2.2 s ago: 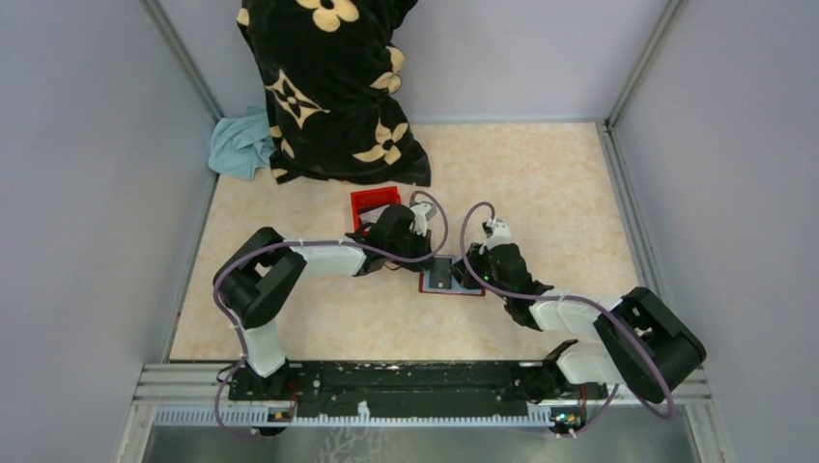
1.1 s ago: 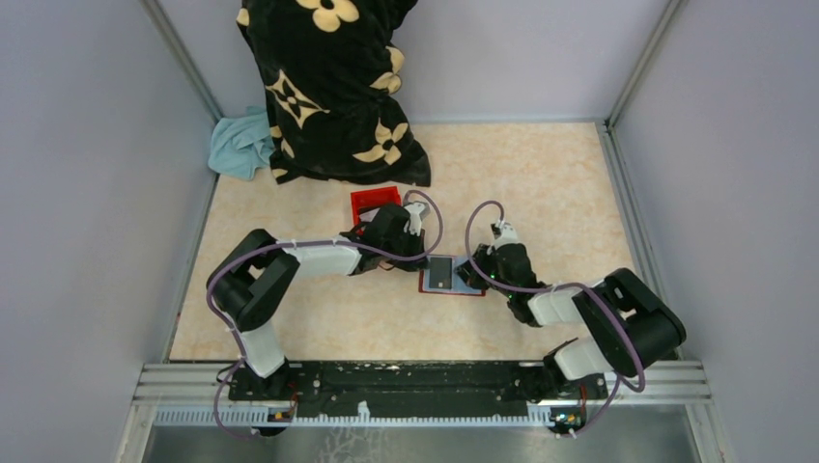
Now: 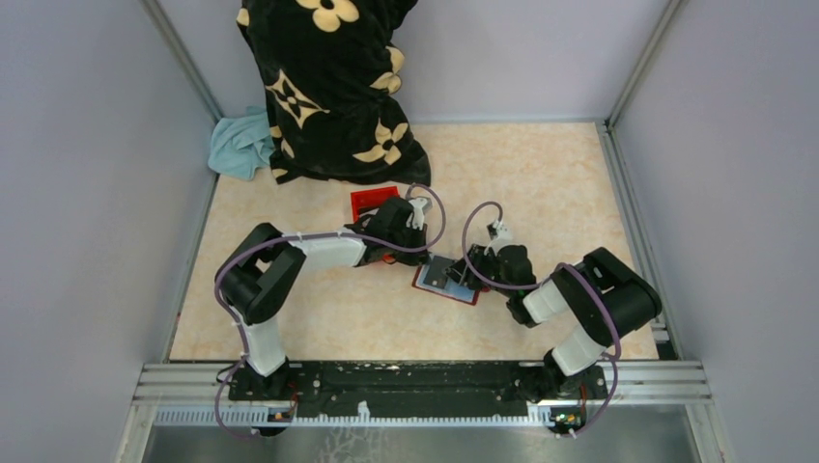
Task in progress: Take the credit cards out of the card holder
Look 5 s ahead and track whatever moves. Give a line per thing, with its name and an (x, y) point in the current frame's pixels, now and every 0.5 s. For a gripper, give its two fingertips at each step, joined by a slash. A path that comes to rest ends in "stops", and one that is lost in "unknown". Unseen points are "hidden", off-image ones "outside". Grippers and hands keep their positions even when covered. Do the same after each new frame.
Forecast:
black credit card: (438, 272) (436, 271) (436, 270) (440, 270) (450, 271) stops
robot's right gripper: (443, 269)/(449, 270) (441, 270)/(446, 270) (436, 267)/(441, 268) (437, 266)/(440, 267) (449, 266)/(452, 266) (462, 268)/(463, 268) (469, 270)/(472, 270) (472, 271)/(473, 271) (456, 269)/(463, 271) (457, 269)/(458, 269) (463, 267)/(463, 267)

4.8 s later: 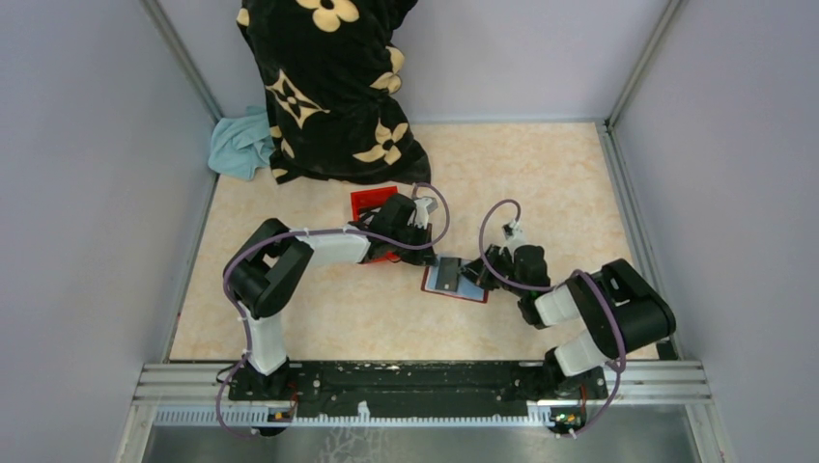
black credit card: (448, 274) (458, 274) (472, 269) (471, 259) (463, 253) (458, 249) stops
robot's left gripper: (436, 263)/(436, 263) (437, 263)/(437, 263) (437, 263)/(437, 263) (433, 264)/(440, 268) (446, 270)/(449, 276) (446, 270)/(449, 277) (446, 272)/(447, 279) (447, 272)/(448, 278) (446, 269)/(448, 281) (440, 267)/(442, 279) (443, 269)/(442, 278)
robot's right gripper: (459, 268)/(459, 268) (469, 268)/(469, 268) (481, 264)/(482, 264) (480, 254)/(481, 254) (471, 246)/(472, 246) (470, 244)/(470, 244) stops

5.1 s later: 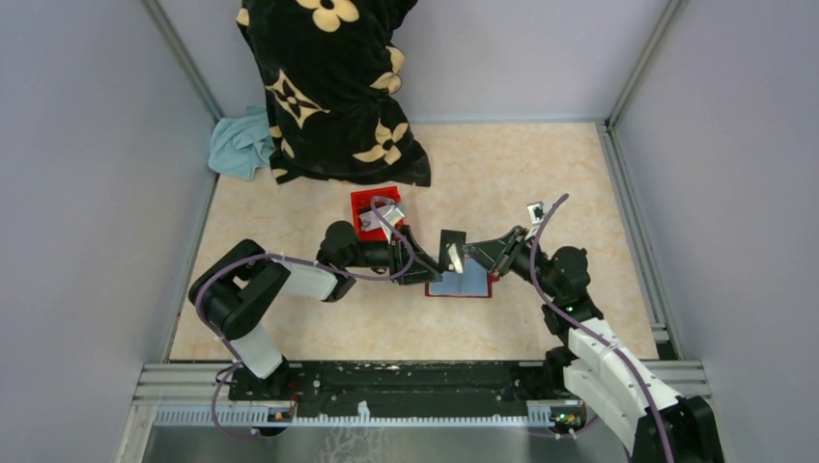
black credit card: (452, 251) (449, 255) (446, 261) (446, 264) (452, 273) (454, 289) (454, 289) (454, 289) (453, 288) (453, 288) (454, 273)
robot's left gripper: (443, 270)/(442, 277) (442, 272)/(442, 276) (442, 269)/(441, 275) (441, 274)/(441, 274) (445, 281)/(445, 281) (447, 295)/(447, 295) (447, 295)/(447, 295) (447, 296)/(447, 296) (447, 295)/(447, 295) (447, 294)/(447, 294) (447, 270)/(446, 279)
robot's right gripper: (463, 244)/(464, 244) (460, 247)/(461, 247) (457, 256)/(457, 256) (457, 257)/(457, 257) (464, 228)/(473, 222) (449, 263)/(455, 257) (451, 262)/(459, 254) (450, 266)/(454, 262) (449, 270)/(452, 266) (447, 275)/(447, 274) (452, 265)/(452, 264)

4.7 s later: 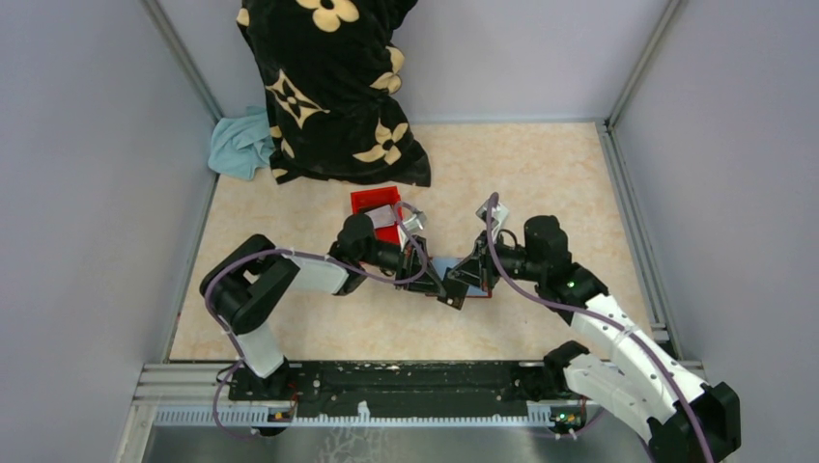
black credit card: (453, 288) (454, 261) (412, 228) (379, 214) (374, 209) (375, 209) (375, 210) (374, 214) stops
robot's left gripper: (447, 290)/(446, 292) (426, 247)/(432, 254) (362, 229)/(385, 229) (340, 229)/(368, 223) (340, 229)/(368, 223) (341, 229)/(370, 225) (342, 230)/(370, 225) (344, 231)/(372, 227) (347, 234)/(376, 231) (342, 230)/(369, 226) (338, 228)/(366, 224)
robot's right gripper: (448, 273)/(448, 272) (453, 245)/(453, 245) (410, 212)/(410, 212) (382, 192)/(382, 192) (365, 199)/(365, 199) (366, 197)/(366, 197) (363, 200)/(365, 200) (365, 202)/(370, 201) (379, 187)/(384, 186) (377, 211)/(377, 211) (378, 235)/(378, 235)

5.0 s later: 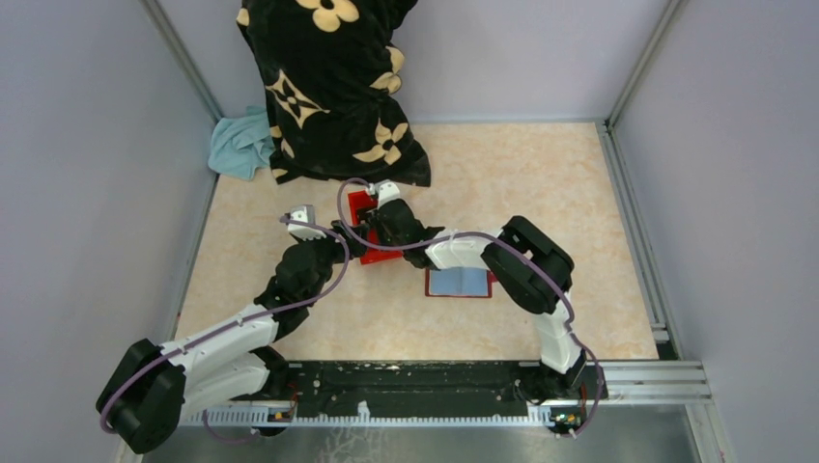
red card holder with blue sleeves: (458, 276) (458, 276) (458, 276) (458, 276) (458, 276) (458, 276) (457, 276) (453, 277) (446, 277) (441, 277) (435, 276)
robot's left gripper: (338, 228)/(366, 224) (338, 228)/(366, 224) (339, 228)/(367, 225) (353, 232)/(380, 232) (370, 235)/(397, 239) (368, 234)/(395, 237) (367, 234)/(394, 237) (367, 234)/(394, 237) (368, 233)/(395, 236) (392, 238)/(405, 241) (415, 253)/(415, 253)
robot's right gripper: (377, 234)/(377, 234) (374, 230)/(374, 229) (375, 233)/(375, 232) (420, 200)/(440, 195) (437, 266)/(467, 258) (429, 280)/(464, 273) (431, 282)/(463, 276) (441, 277)/(452, 276) (443, 278)/(444, 278) (441, 278)/(442, 278) (434, 278)/(435, 278)

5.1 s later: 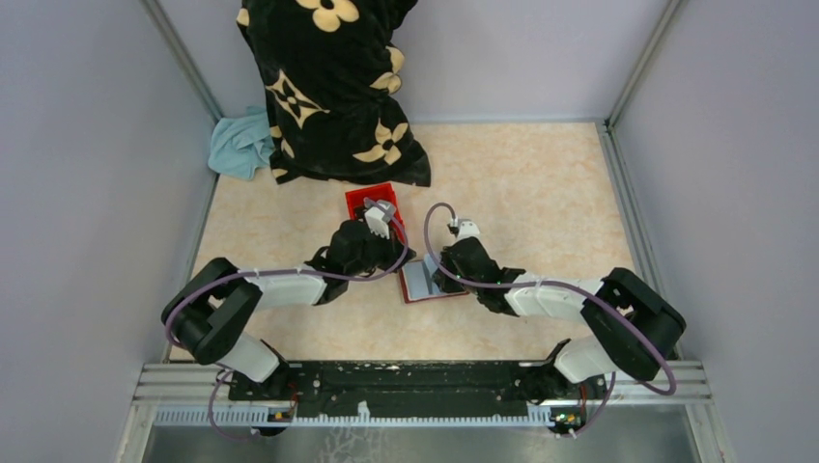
robot's left gripper: (415, 253)/(415, 253) (412, 252)/(412, 252) (413, 255)/(413, 255) (416, 259)/(416, 259) (419, 259)/(419, 259) (419, 260)/(419, 260) (419, 261)/(419, 261) (414, 258)/(424, 260) (420, 260)/(420, 260) (425, 264)/(425, 264) (440, 274)/(440, 274)
robot's right gripper: (434, 276)/(435, 276) (431, 272)/(431, 272) (429, 273)/(430, 273) (428, 277)/(428, 277) (428, 272)/(429, 272) (426, 272)/(426, 272) (423, 272)/(424, 272) (427, 268)/(428, 268) (418, 266)/(430, 265) (430, 249)/(443, 247) (448, 250)/(448, 250)

